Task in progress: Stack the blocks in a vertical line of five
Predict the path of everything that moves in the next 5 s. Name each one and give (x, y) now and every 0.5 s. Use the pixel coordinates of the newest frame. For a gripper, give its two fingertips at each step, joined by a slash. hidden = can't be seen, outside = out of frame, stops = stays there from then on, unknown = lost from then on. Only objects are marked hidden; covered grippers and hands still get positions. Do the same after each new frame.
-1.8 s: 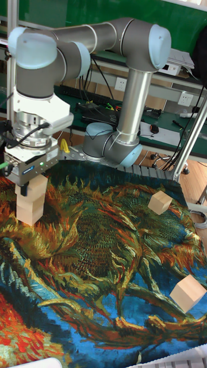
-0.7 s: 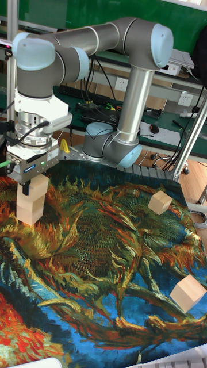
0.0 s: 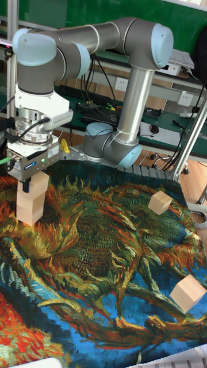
wooden cube: (33, 184) (35, 184) (36, 185) (36, 184) (28, 179) (28, 180) (31, 181) (31, 182) (31, 182) (31, 181) (32, 179)
robot gripper: (26, 192)/(41, 179) (28, 192)/(43, 179) (29, 193)/(44, 180) (29, 192)/(44, 179) (20, 187)/(36, 175) (21, 187)/(36, 175) (24, 189)/(39, 176) (23, 189)/(39, 177) (23, 190)/(39, 177) (24, 189)/(39, 176) (25, 187)/(40, 174)

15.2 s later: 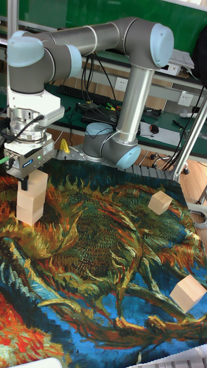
robot gripper: (24, 189)/(38, 177) (23, 188)/(38, 175) (22, 187)/(38, 174) (21, 186)/(38, 173) (21, 184)/(39, 171) (21, 183)/(38, 170) (21, 184)/(38, 171) (21, 185)/(38, 172) (21, 186)/(38, 172) stops

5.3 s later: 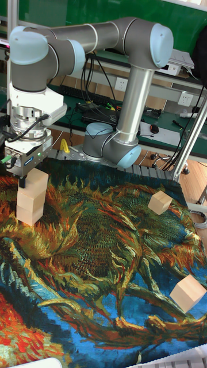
robot gripper: (22, 187)/(37, 171) (21, 187)/(39, 170) (20, 187)/(41, 170) (19, 187)/(43, 171) (20, 188)/(45, 173) (21, 189)/(48, 175) (26, 190)/(51, 175) (33, 191)/(54, 175) (34, 192)/(55, 174) (33, 191)/(53, 174) (31, 191)/(52, 173)

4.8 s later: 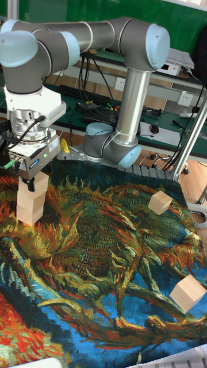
robot gripper: (32, 191)/(52, 173) (29, 191)/(50, 174) (26, 191)/(48, 174) (23, 190)/(46, 174) (21, 189)/(44, 172) (20, 189)/(43, 172) (19, 190)/(42, 173) (19, 190)/(41, 173) (20, 188)/(44, 172) (23, 188)/(47, 171) (28, 189)/(51, 173)

